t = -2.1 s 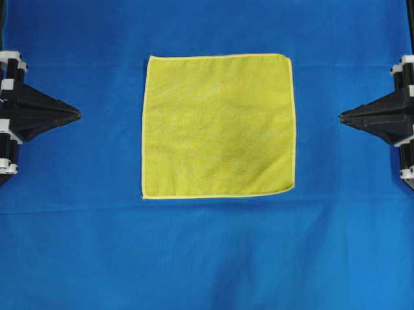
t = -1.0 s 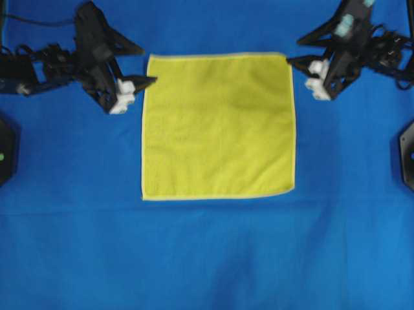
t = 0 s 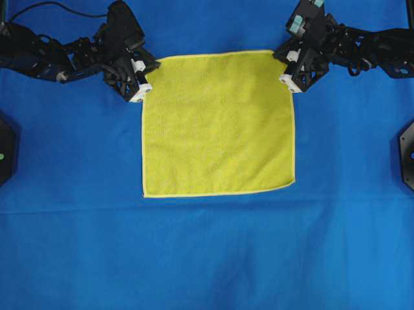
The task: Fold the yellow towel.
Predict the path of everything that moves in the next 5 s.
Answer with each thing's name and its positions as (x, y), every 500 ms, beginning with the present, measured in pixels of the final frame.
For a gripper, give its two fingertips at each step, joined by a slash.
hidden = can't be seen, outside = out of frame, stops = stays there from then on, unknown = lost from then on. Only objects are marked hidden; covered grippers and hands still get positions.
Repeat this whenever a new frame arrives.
yellow towel: (219, 124) (220, 121) (220, 134) (219, 148) (219, 157) stops
robot's left gripper: (158, 56)/(160, 60) (161, 51)/(163, 55) (166, 64)/(168, 68) (163, 133)/(164, 138) (159, 181)/(159, 186) (160, 180)/(159, 187) (158, 166)/(156, 204) (160, 132)/(160, 169) (159, 112)/(164, 145) (156, 121)/(158, 134) (156, 131)/(157, 137)
robot's right gripper: (278, 60)/(285, 51) (284, 50)/(291, 41) (283, 57)/(289, 47) (280, 118)/(284, 107) (282, 163)/(285, 152) (282, 165)/(285, 151) (282, 186)/(287, 150) (286, 143)/(295, 108) (280, 140)/(292, 108) (281, 129)/(290, 109) (285, 126)/(289, 116)

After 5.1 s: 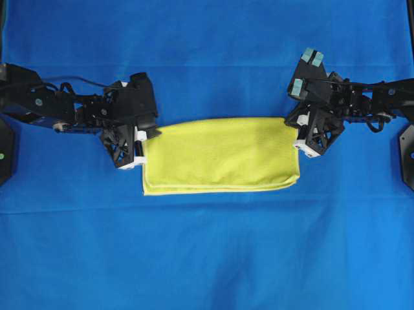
yellow towel: (221, 156) (230, 135) (237, 127) (249, 110) (248, 111) (283, 114) (283, 120) (251, 127) (241, 128) (235, 129) (231, 134)
robot's left gripper: (157, 131)/(158, 137) (162, 131)/(162, 138) (171, 150)/(170, 157) (220, 181)/(219, 189) (254, 190)/(253, 197) (303, 197)/(301, 205) (302, 199)/(301, 207) (231, 198)/(230, 205) (227, 197)/(226, 208) (220, 188)/(215, 225) (152, 187)/(146, 224)
robot's right gripper: (285, 125)/(290, 115) (296, 108)/(300, 97) (294, 99)/(299, 87) (271, 41)/(278, 29) (236, 21)/(242, 9) (274, 25)/(281, 14) (288, 33)/(295, 22) (222, 46)/(228, 35) (217, 47)/(222, 36) (216, 57)/(231, 24) (242, 52)/(259, 16)

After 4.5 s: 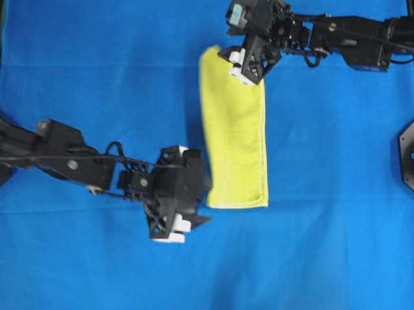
yellow towel: (235, 129) (231, 134) (229, 136) (229, 136) (229, 136) (229, 136) (229, 133) (231, 121) (232, 109) (233, 103) (233, 121)
robot's left gripper: (220, 188)/(216, 225) (152, 187)/(146, 224) (121, 132)/(113, 175) (112, 109)/(108, 150) (140, 82)/(142, 122) (184, 45)/(196, 75) (197, 48)/(209, 73) (202, 57)/(204, 61) (204, 30)/(206, 35) (202, 26)/(204, 31) (200, 82)/(201, 88)
robot's right gripper: (216, 57)/(231, 24) (242, 52)/(259, 16) (298, 74)/(313, 33) (311, 81)/(325, 42) (289, 67)/(306, 30) (257, 69)/(274, 38) (248, 69)/(265, 42) (256, 63)/(262, 54) (265, 39)/(272, 30) (267, 30)/(275, 21) (267, 75)/(274, 64)

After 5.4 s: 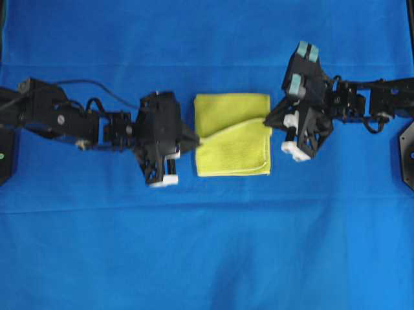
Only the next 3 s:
robot's left gripper: (200, 144)/(200, 150) (199, 165)/(199, 170) (200, 158)/(198, 184) (184, 156)/(182, 181) (133, 142)/(128, 171) (76, 135)/(70, 163) (71, 131)/(67, 158)
robot's right gripper: (267, 123)/(271, 112) (265, 144)/(269, 133) (262, 161)/(271, 131) (270, 172)/(275, 139) (315, 141)/(317, 100) (344, 133)/(347, 94) (339, 135)/(343, 98)

